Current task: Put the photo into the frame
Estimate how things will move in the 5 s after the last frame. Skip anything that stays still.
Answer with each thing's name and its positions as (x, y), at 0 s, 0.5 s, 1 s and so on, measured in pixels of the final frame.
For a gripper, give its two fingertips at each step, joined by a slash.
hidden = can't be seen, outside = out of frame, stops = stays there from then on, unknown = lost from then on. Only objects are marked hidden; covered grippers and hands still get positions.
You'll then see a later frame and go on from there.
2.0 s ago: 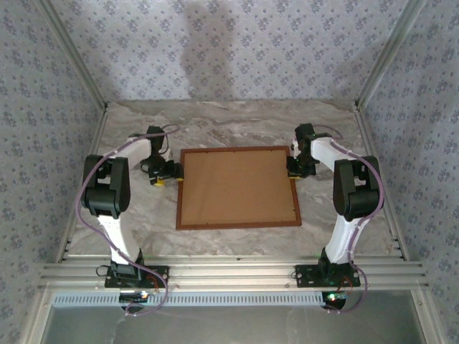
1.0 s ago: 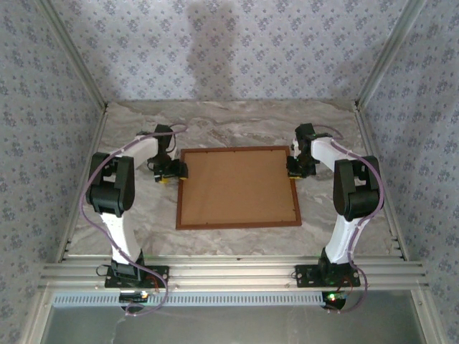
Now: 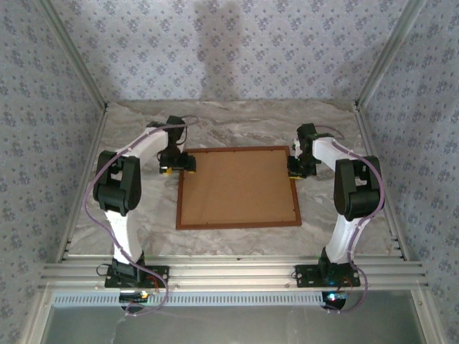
robot's left gripper: (171, 174)/(190, 173) (161, 175)/(181, 172) (158, 206)/(178, 201) (158, 212)/(178, 207) (159, 214)/(179, 209) (163, 215)/(183, 211) (164, 215)/(184, 212) (167, 214)/(186, 212) (168, 202)/(188, 200) (160, 180)/(179, 170) (160, 185)/(177, 169)
robot's right gripper: (292, 176)/(294, 177) (292, 176)/(294, 177) (291, 176)/(294, 177) (291, 176)/(294, 177) (291, 176)/(294, 177) (291, 176)/(294, 177) (291, 176)/(294, 177) (291, 176)/(294, 176) (290, 176)/(298, 177) (268, 163)/(291, 162) (227, 209)/(240, 193)

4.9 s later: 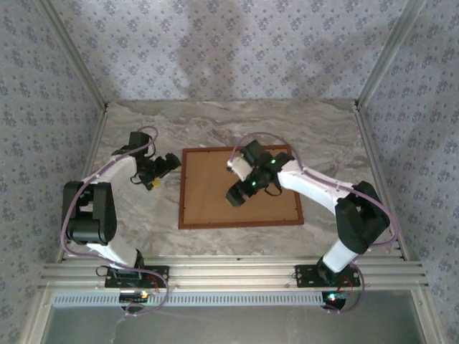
wooden picture frame: (240, 186) (240, 186) (238, 186) (236, 183) (236, 180) (236, 178) (236, 176) (239, 176) (242, 171) stops
robot's left gripper: (161, 182)/(178, 168) (159, 187)/(175, 171) (161, 188)/(176, 171) (163, 186)/(178, 170) (165, 186)/(179, 169) (170, 189)/(182, 171) (182, 184)/(191, 168) (185, 181)/(193, 167) (187, 171)/(190, 167) stops
robot's right gripper: (231, 199)/(246, 185) (223, 228)/(226, 210) (226, 229)/(225, 214) (221, 223)/(221, 217) (223, 219)/(223, 218) (223, 214)/(223, 213) (222, 213)/(222, 212) (223, 211)/(223, 210) (226, 208)/(226, 208) (222, 212)/(225, 198) (224, 205)/(227, 191)

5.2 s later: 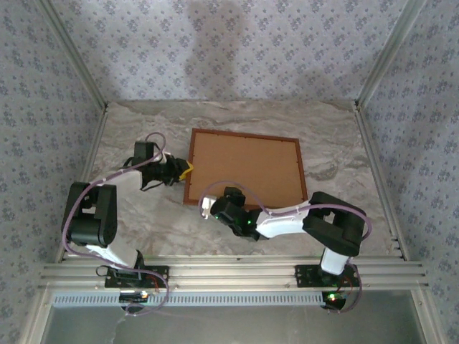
wooden picture frame: (245, 168) (246, 166) (248, 155) (247, 132) (267, 111) (266, 119) (264, 130) (261, 140) (250, 147) (238, 152) (236, 157)
robot's left gripper: (190, 171)/(192, 169) (188, 172)/(192, 164) (168, 157)/(175, 137) (168, 160)/(176, 140) (169, 162)/(176, 143) (173, 163)/(181, 144) (178, 165)/(185, 145) (177, 165)/(185, 146) (177, 168)/(185, 149) (176, 171)/(184, 151) (175, 172)/(183, 153)
robot's right gripper: (226, 201)/(228, 190) (226, 192)/(227, 188) (228, 171)/(229, 166) (227, 133)/(230, 129) (263, 100)/(268, 98) (297, 121)/(301, 123) (299, 140)/(301, 143) (280, 154)/(281, 158) (263, 163)/(264, 166) (259, 177)/(260, 183) (255, 169)/(258, 188)

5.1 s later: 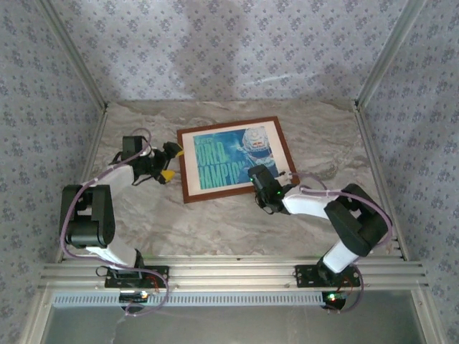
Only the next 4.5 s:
wooden picture frame: (235, 158) (235, 158) (235, 158) (235, 158) (234, 163) (234, 167) (233, 171) stops
robot's left gripper: (175, 172)/(183, 152) (175, 172)/(183, 152) (174, 172)/(183, 152) (174, 174)/(183, 155) (173, 175)/(182, 156) (170, 182)/(182, 164) (159, 177)/(175, 161) (125, 165)/(148, 157) (123, 166)/(147, 161) (130, 172)/(154, 168)
robot's right gripper: (255, 173)/(262, 193) (269, 168)/(288, 181) (279, 149)/(297, 154) (281, 149)/(292, 150) (284, 154)/(288, 154) (285, 176)/(290, 176) (288, 168)/(303, 170) (306, 173)/(330, 177) (309, 167)/(334, 170) (312, 163)/(337, 167)

